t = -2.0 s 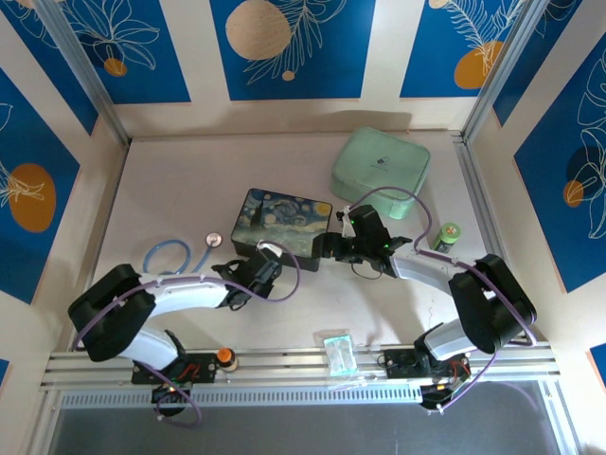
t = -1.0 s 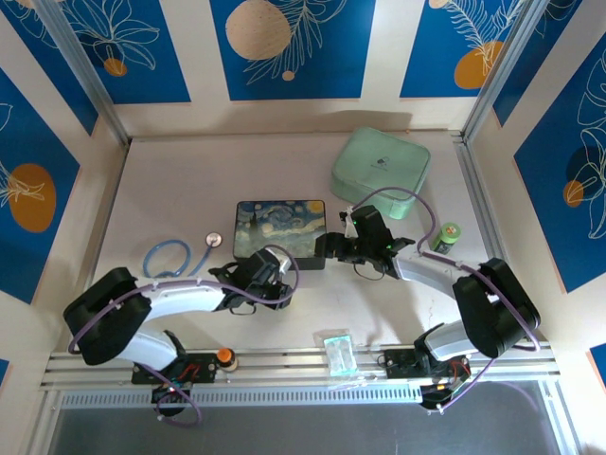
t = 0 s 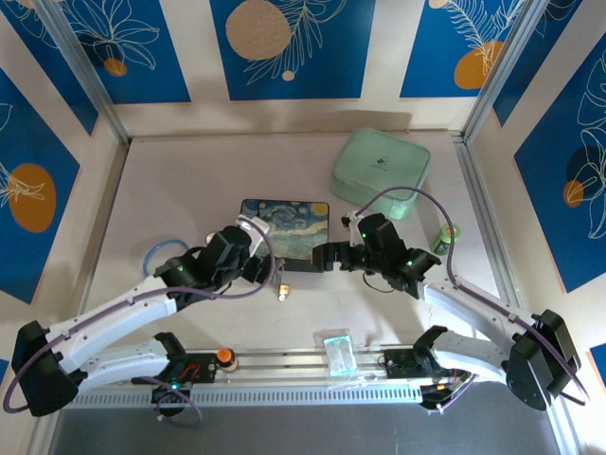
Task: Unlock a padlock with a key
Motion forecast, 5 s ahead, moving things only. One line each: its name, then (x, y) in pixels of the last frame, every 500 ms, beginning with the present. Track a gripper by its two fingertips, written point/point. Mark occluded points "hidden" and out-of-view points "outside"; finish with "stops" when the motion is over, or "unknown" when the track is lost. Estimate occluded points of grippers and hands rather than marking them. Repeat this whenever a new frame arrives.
Starry Night tin box: (283, 234) (283, 234) (284, 233) (284, 233) (284, 233) (289, 235) (294, 237) stops
brass padlock with key: (283, 286) (283, 286) (282, 286) hidden hidden (295, 285) (300, 285) (304, 283) (306, 282) (308, 281) (300, 280)
left gripper: (241, 256)/(266, 279) (244, 245)/(263, 270) (249, 246)/(265, 269) (249, 246)/(265, 269) (249, 246)/(265, 269) (258, 248)/(273, 270) (273, 251)/(286, 272) (281, 255)/(293, 275) (284, 257)/(294, 276) stops
right gripper: (317, 258)/(347, 227) (299, 284)/(327, 255) (284, 294)/(304, 265) (280, 290)/(292, 272) (280, 287)/(286, 278) (289, 288)/(294, 283) (299, 291)/(304, 285) (303, 289)/(308, 283) (305, 288)/(310, 282) (306, 287)/(311, 281) (306, 277)/(312, 266)

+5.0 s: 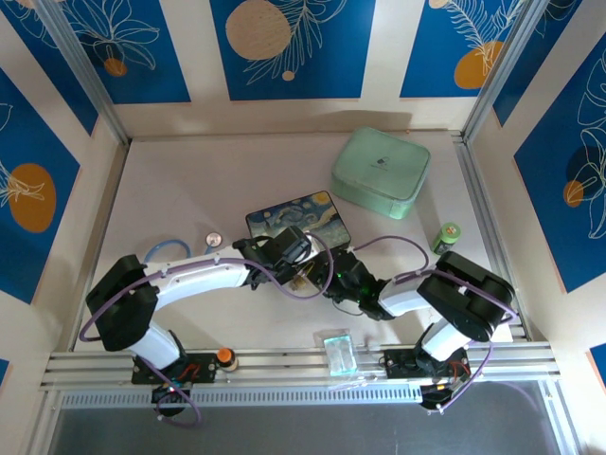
brass padlock with key: (300, 280) (298, 279) (297, 279) (296, 280) (295, 281) hidden hidden (299, 276) (301, 275) (308, 272) (316, 270)
left gripper: (288, 256)/(296, 275) (288, 256)/(296, 275) (281, 251)/(290, 276) (275, 246)/(284, 277) (270, 243)/(279, 278) (271, 242)/(280, 277) (271, 241)/(281, 276) (273, 241)/(283, 276) stops
right gripper: (306, 277)/(312, 266) (312, 276)/(319, 263) (306, 279)/(314, 267) (301, 283)/(308, 271) (297, 285)/(304, 275) (296, 284)/(302, 275) (296, 282)/(301, 275) (296, 280)/(301, 274) (298, 278)/(304, 272) (306, 275)/(312, 269) (316, 272)/(322, 267)

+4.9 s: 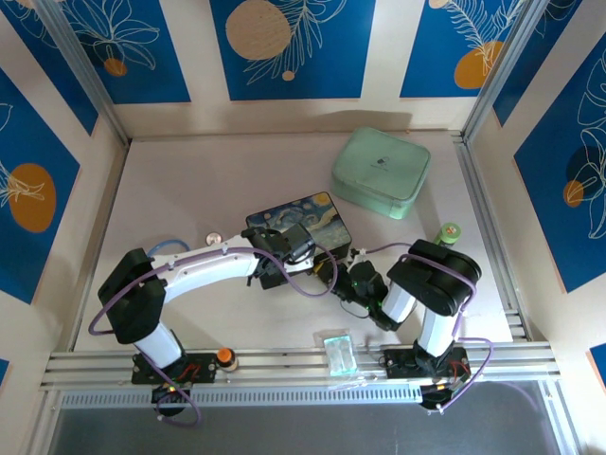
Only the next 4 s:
Starry Night tin box: (299, 240) (301, 233) (306, 221) stops
brass padlock with key: (315, 270) (329, 274) (351, 283) (362, 291) (367, 290) (372, 289) stops
left gripper: (276, 243)/(285, 276) (280, 238)/(289, 274) (283, 227)/(298, 265) (271, 225)/(296, 260) (251, 229)/(280, 260) (231, 234)/(263, 259) (191, 229)/(234, 244) (171, 229)/(216, 237) (173, 219)/(218, 227)
right gripper: (315, 272)/(321, 266) (327, 278)/(332, 273) (347, 289)/(352, 286) (355, 293)/(365, 292) (356, 286)/(377, 288) (357, 280)/(389, 284) (361, 244)/(399, 230) (381, 230)/(424, 224) (388, 219)/(433, 219)

